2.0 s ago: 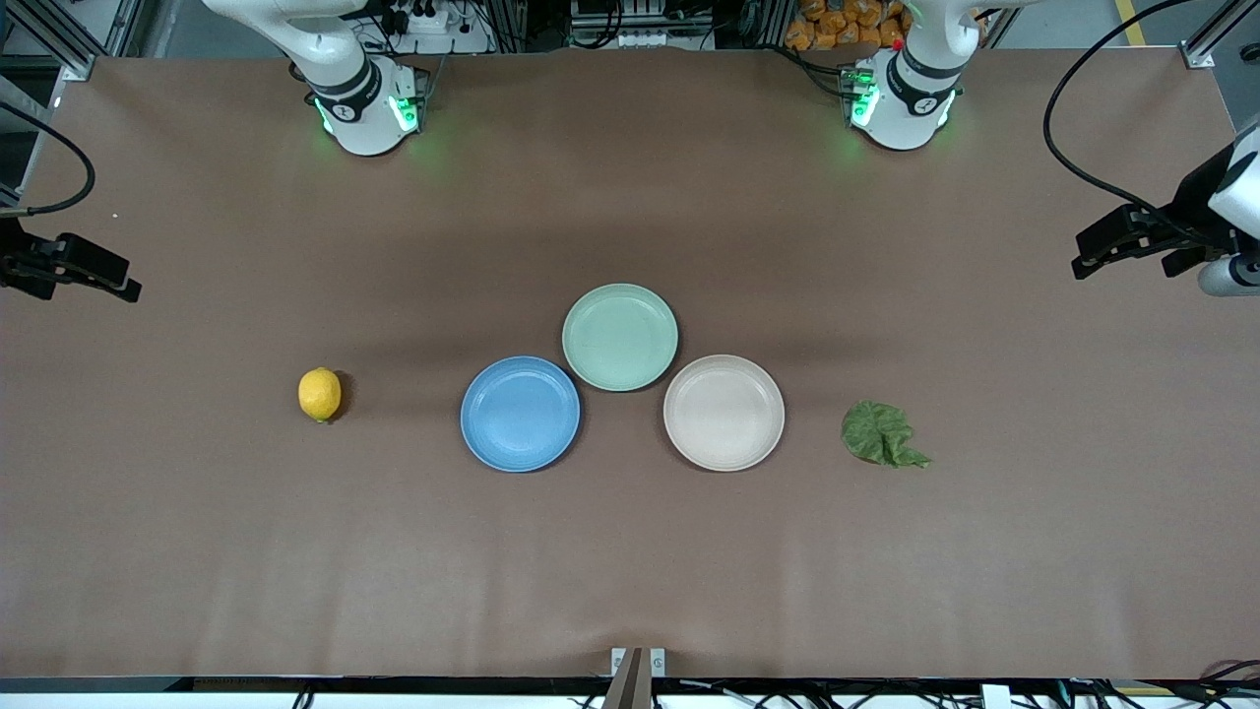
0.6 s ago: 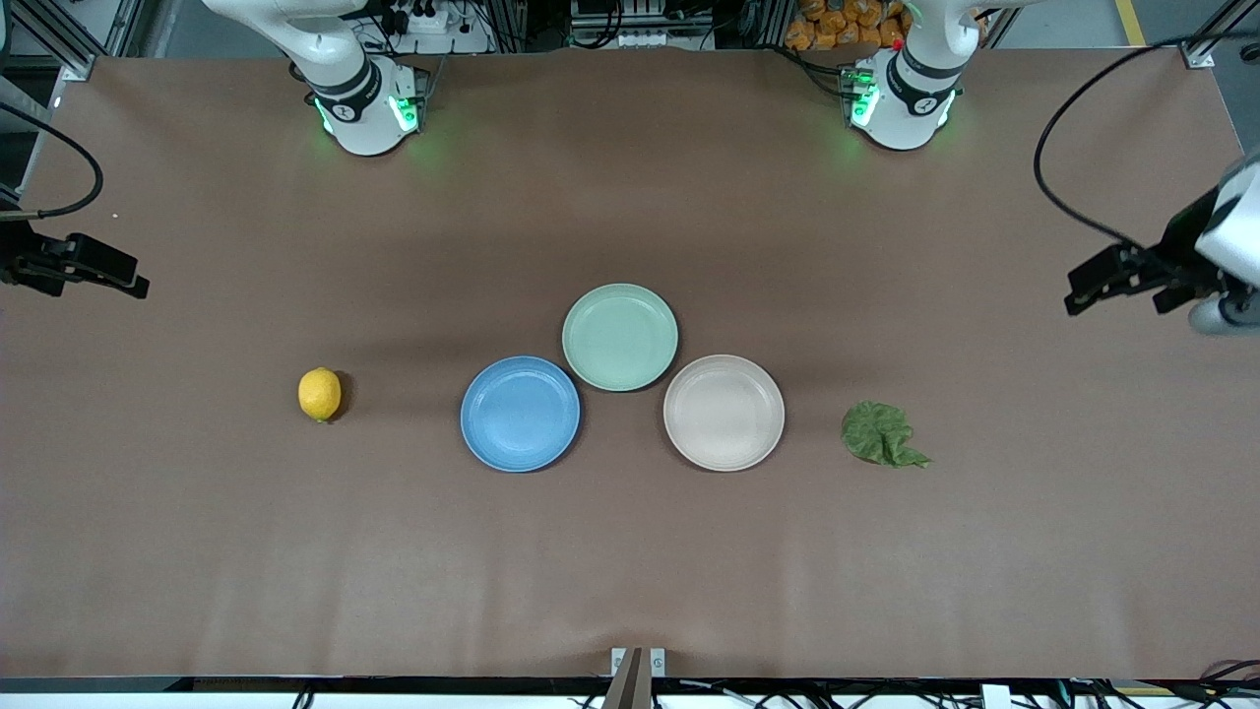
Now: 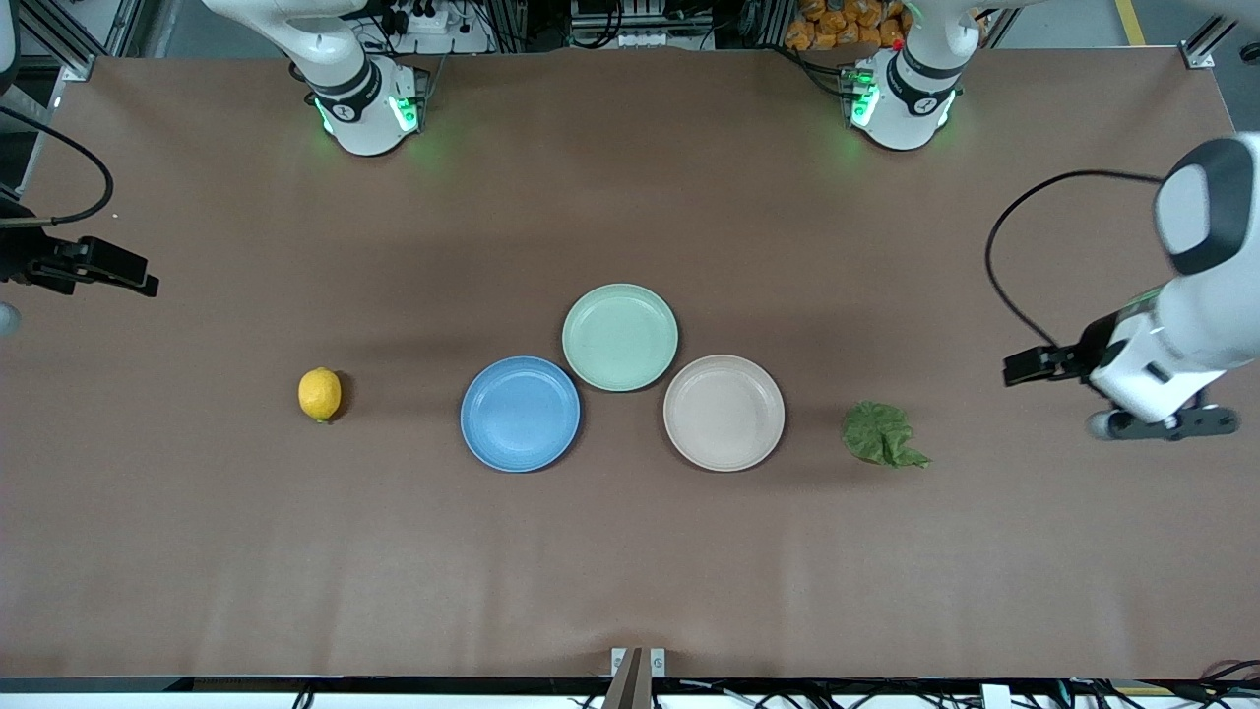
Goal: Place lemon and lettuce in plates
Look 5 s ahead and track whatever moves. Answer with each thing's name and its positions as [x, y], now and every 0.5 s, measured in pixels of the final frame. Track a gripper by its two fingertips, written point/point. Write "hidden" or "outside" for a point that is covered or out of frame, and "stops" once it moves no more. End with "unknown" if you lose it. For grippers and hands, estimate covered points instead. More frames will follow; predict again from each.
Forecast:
robot's left gripper: [1007, 381]/[1075, 378] [945, 422]/[1004, 413] [913, 455]/[965, 439] [890, 457]/[937, 438] [863, 450]/[910, 433] [861, 448]/[907, 431] [865, 447]/[908, 435] [882, 447]/[891, 444] [889, 455]/[891, 455] [884, 458]/[886, 458] [863, 435]/[866, 434]
robot's right gripper: [77, 287]/[153, 288] [100, 298]/[173, 300] [138, 319]/[205, 321] [178, 338]/[240, 339] [207, 352]/[265, 354] [244, 361]/[299, 362] [260, 379]/[313, 380] [270, 389]/[322, 390] [278, 391]/[329, 392] [285, 393]/[335, 393] [291, 397]/[339, 397]

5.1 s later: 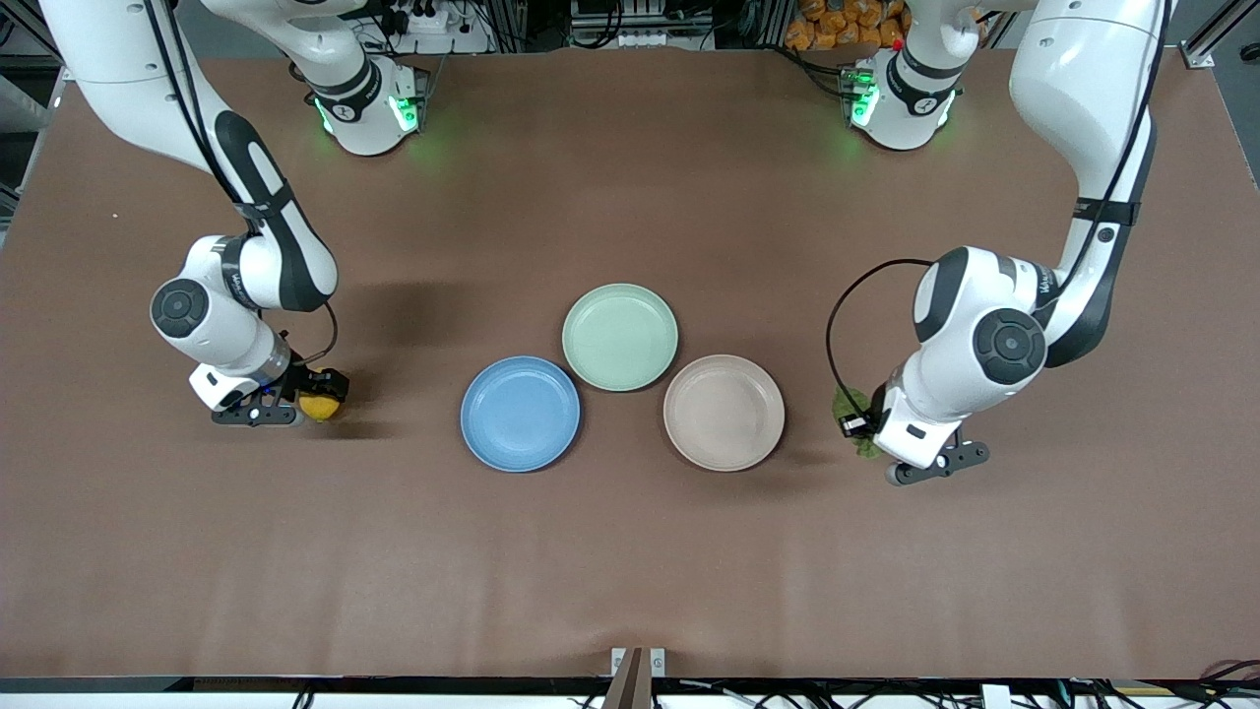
yellow lemon: [319, 394] [320, 394] [326, 397] [359, 399] [400, 402] [455, 403] [493, 409] [503, 410] [509, 411] stops
green lettuce leaf: [862, 421] [813, 405] [767, 388] [749, 391] [739, 399] stops
robot's left gripper: [857, 432]/[859, 431] [810, 415]/[812, 414] [759, 396]/[762, 395] [732, 397]/[759, 385] [749, 420]/[799, 397] [802, 440]/[856, 421] [855, 439]/[912, 424] [880, 422]/[939, 409] [874, 381]/[933, 371] [921, 342]/[982, 336] [946, 340]/[1011, 333]
robot's right gripper: [293, 397]/[339, 397] [305, 398]/[339, 399] [312, 400]/[345, 400] [333, 406]/[367, 408] [384, 405]/[419, 408] [435, 404]/[470, 406] [476, 414]/[510, 417] [496, 410]/[529, 413] [490, 410]/[534, 413] [477, 415]/[530, 420] [412, 405]/[469, 410]

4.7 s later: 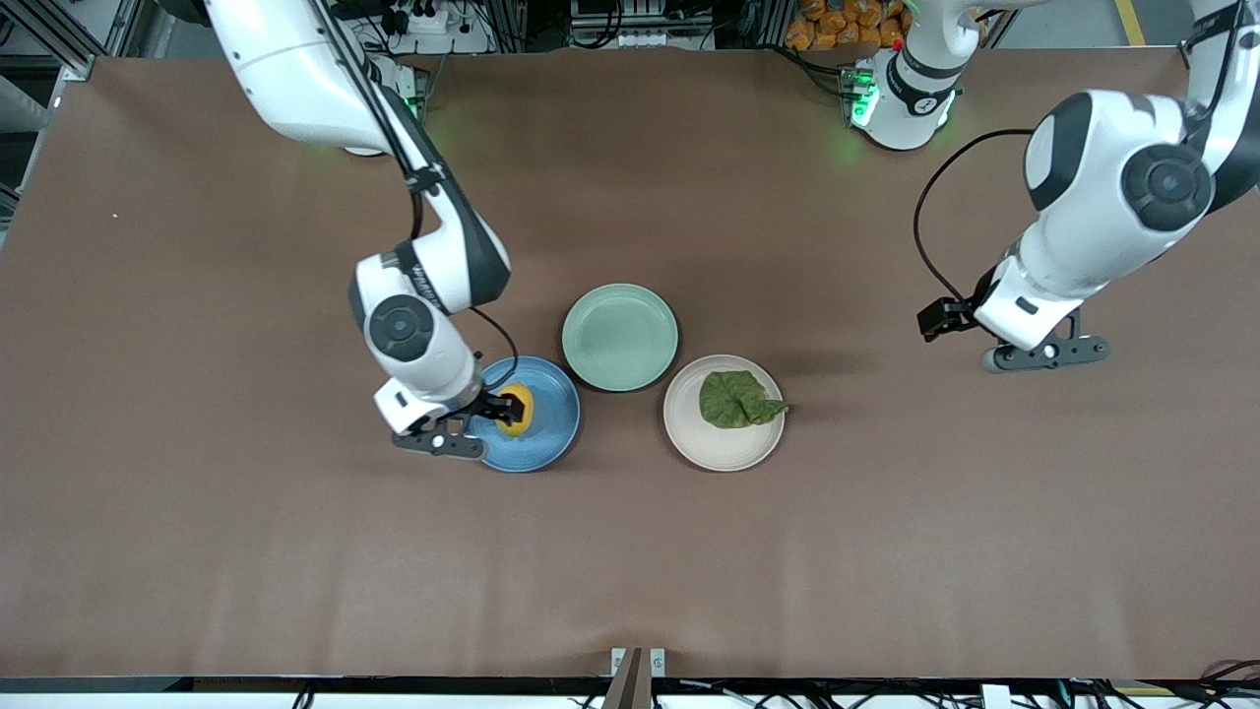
robot's left gripper: [929, 337]/[992, 330] [971, 336]/[1039, 329] [994, 309]/[1069, 302] [1017, 284]/[1097, 282] [1030, 273]/[1112, 271] [1048, 257]/[1132, 254] stops
robot's right gripper: [453, 413]/[507, 420] [366, 394]/[425, 395] [298, 373]/[358, 371] [240, 354]/[303, 356] [208, 355]/[272, 360] [163, 346]/[229, 355] [120, 325]/[186, 336] [116, 319]/[180, 330] [59, 286]/[126, 299] outside/[77, 252] outside/[70, 251]

